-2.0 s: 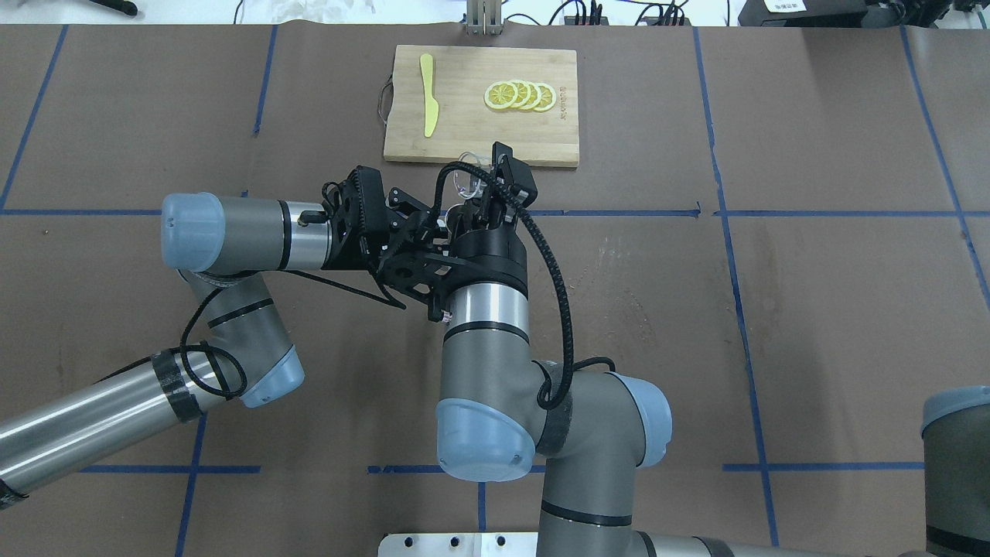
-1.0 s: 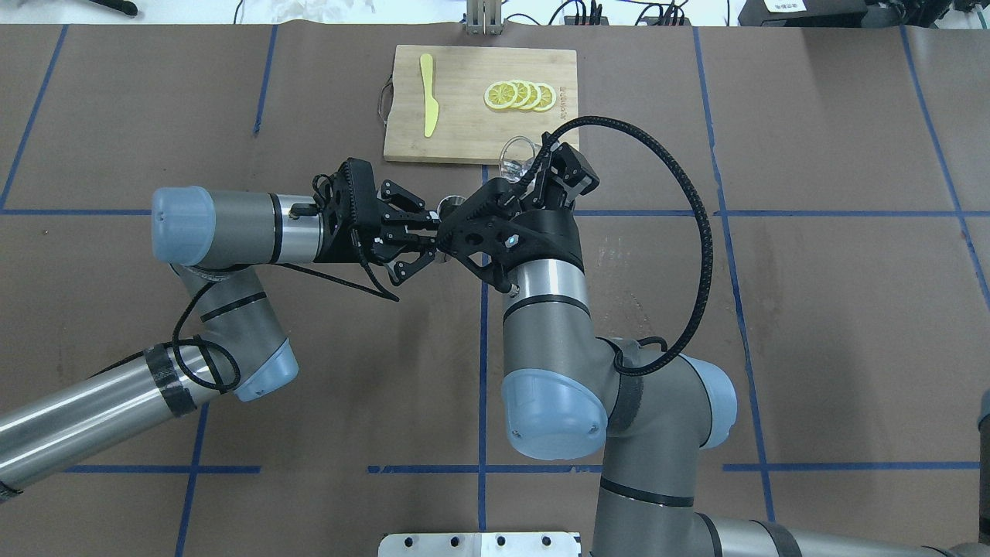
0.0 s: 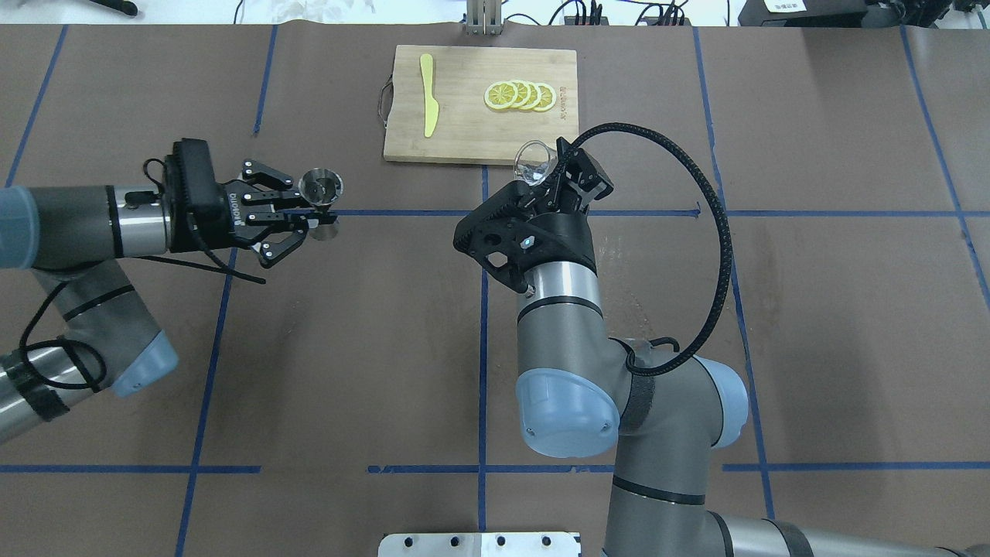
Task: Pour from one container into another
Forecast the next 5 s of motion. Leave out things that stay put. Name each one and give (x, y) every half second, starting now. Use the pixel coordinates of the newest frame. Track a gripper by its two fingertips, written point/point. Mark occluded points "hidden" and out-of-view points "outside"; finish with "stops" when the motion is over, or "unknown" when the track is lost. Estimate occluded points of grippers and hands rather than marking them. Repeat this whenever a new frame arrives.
steel jigger: (322, 203) (210, 226) (107, 249) (48, 256) (54, 270) (83, 290) (92, 314) (79, 325) (76, 320) (94, 327) (111, 333)
robot's left gripper: (331, 203)/(335, 217) (218, 232)/(223, 245) (113, 244)/(119, 257) (57, 255)/(63, 267) (68, 265)/(74, 276) (114, 289)/(119, 296) (112, 326)/(119, 332) (74, 312)/(85, 316) (86, 311)/(99, 314) (97, 314)/(111, 319) (126, 324)/(139, 331)

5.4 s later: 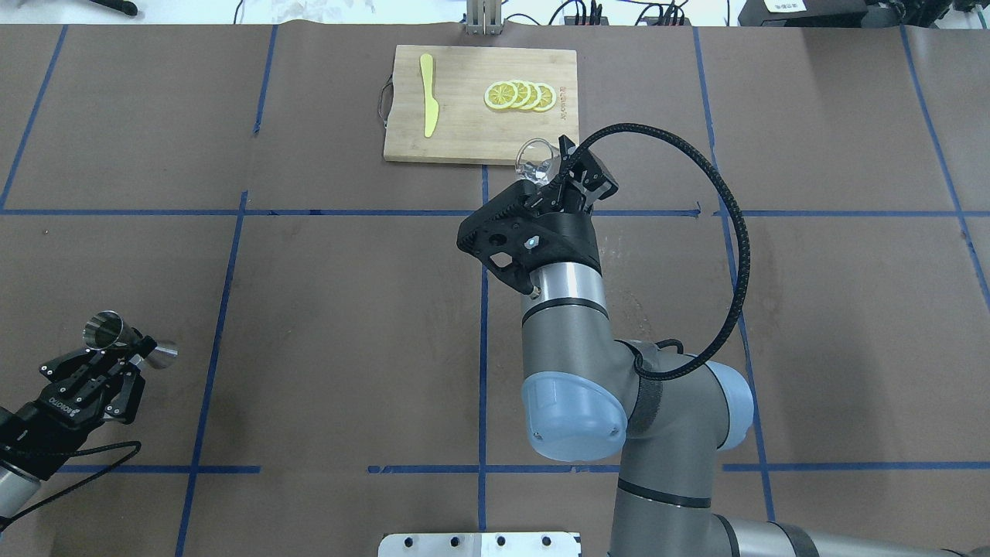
steel jigger: (127, 339) (127, 338) (127, 329) (153, 314) (159, 313) (164, 314) (169, 314) stops
robot's left gripper: (140, 333)/(152, 340) (139, 336)/(150, 342) (139, 325)/(150, 331) (168, 307)/(180, 313) (174, 305)/(185, 312) (179, 308)/(190, 315) stops

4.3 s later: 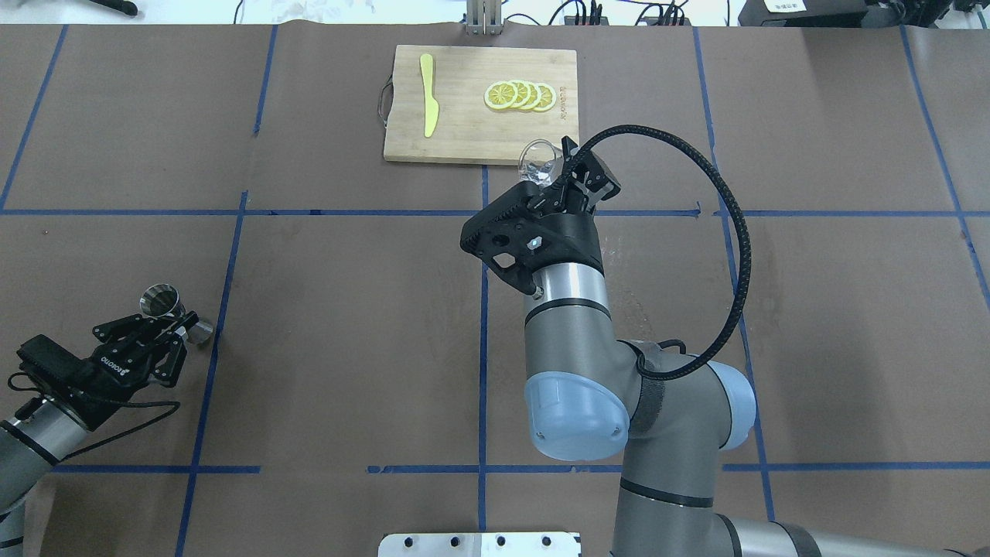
robot's left gripper: (185, 309)/(196, 316) (185, 309)/(196, 316) (185, 309)/(196, 316) (183, 310)/(194, 316) (180, 308)/(191, 315) (186, 309)/(197, 315) (187, 310)/(198, 316) (186, 310)/(199, 318) (181, 308)/(203, 321) (162, 304)/(202, 329) (154, 300)/(200, 329)

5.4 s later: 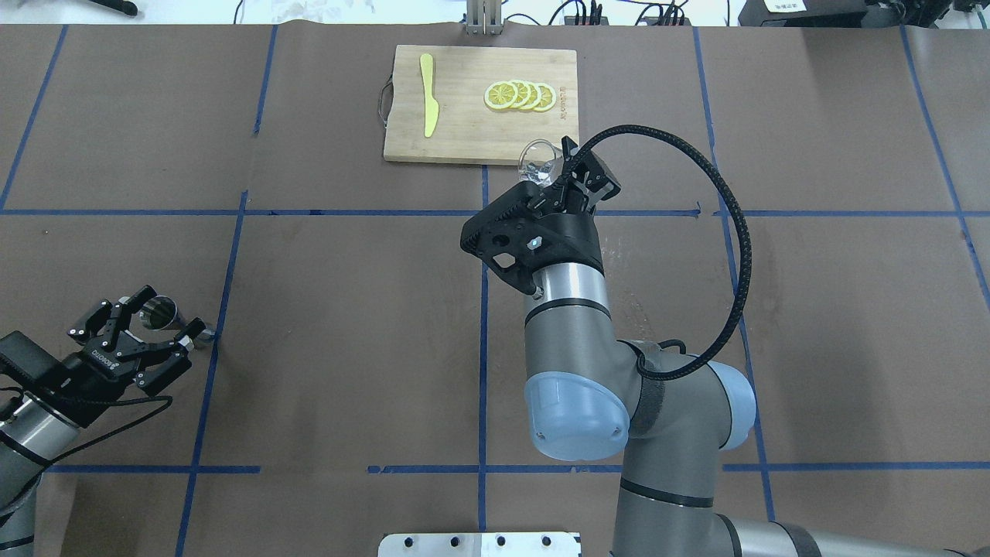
small clear glass: (541, 162) (541, 162) (541, 162) (541, 162) (541, 162) (542, 162) (543, 162) (544, 163) (556, 169) (604, 188) (653, 209)
robot's left gripper: (155, 292)/(201, 322) (139, 277)/(186, 309) (95, 236)/(141, 278) (16, 152)/(66, 204) outside outside outside outside outside outside outside
robot's right gripper: (534, 155)/(567, 131) (534, 155)/(567, 131) (534, 155)/(567, 131) (534, 155)/(567, 131) (534, 155)/(566, 132) (535, 155)/(567, 132) (536, 155)/(568, 131) (535, 155)/(568, 132) (542, 160)/(576, 138) (578, 175)/(614, 156) (633, 196)/(670, 183)

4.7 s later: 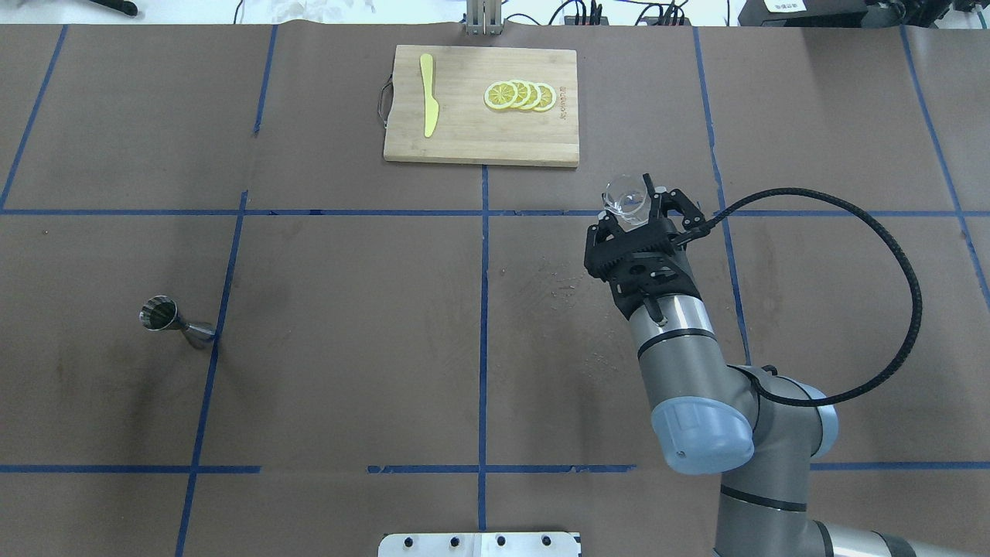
small clear glass: (626, 197) (677, 220) (706, 231) (736, 252) (756, 273) (757, 290) (759, 301) (760, 307) (762, 311) stops
robot's right gripper: (604, 184)/(641, 168) (658, 206)/(694, 195) (692, 222)/(728, 216) (713, 249)/(747, 246) (735, 258)/(769, 256) (732, 271)/(765, 270) (734, 280)/(767, 280) (735, 284)/(767, 284) (738, 288)/(769, 289) (737, 290)/(769, 291) (729, 291)/(776, 294)

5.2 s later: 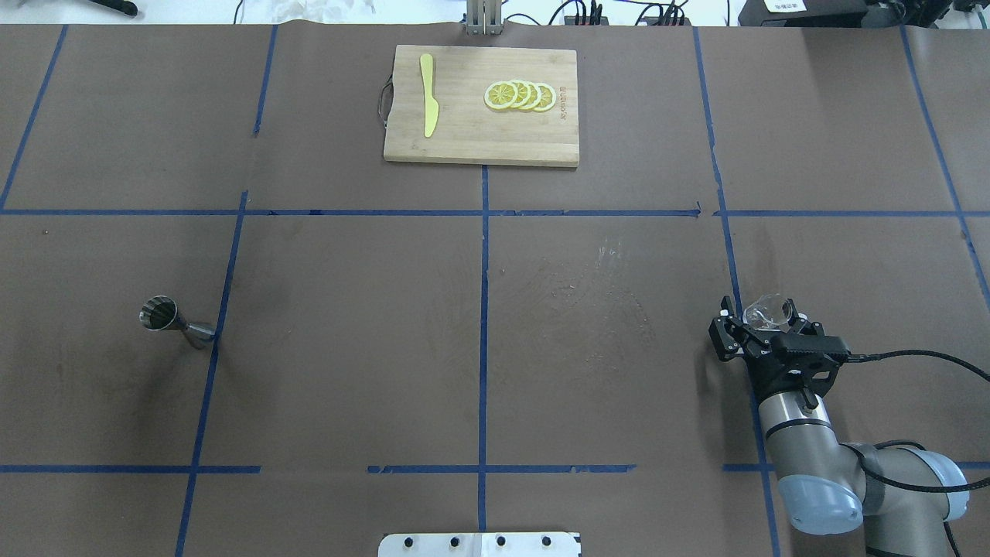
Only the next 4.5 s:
robot's right gripper: (726, 292)/(780, 296) (722, 291)/(780, 295) (730, 284)/(791, 286) (721, 273)/(783, 274) (725, 229)/(790, 226) (772, 174)/(838, 166) (899, 143)/(966, 130) outside outside outside

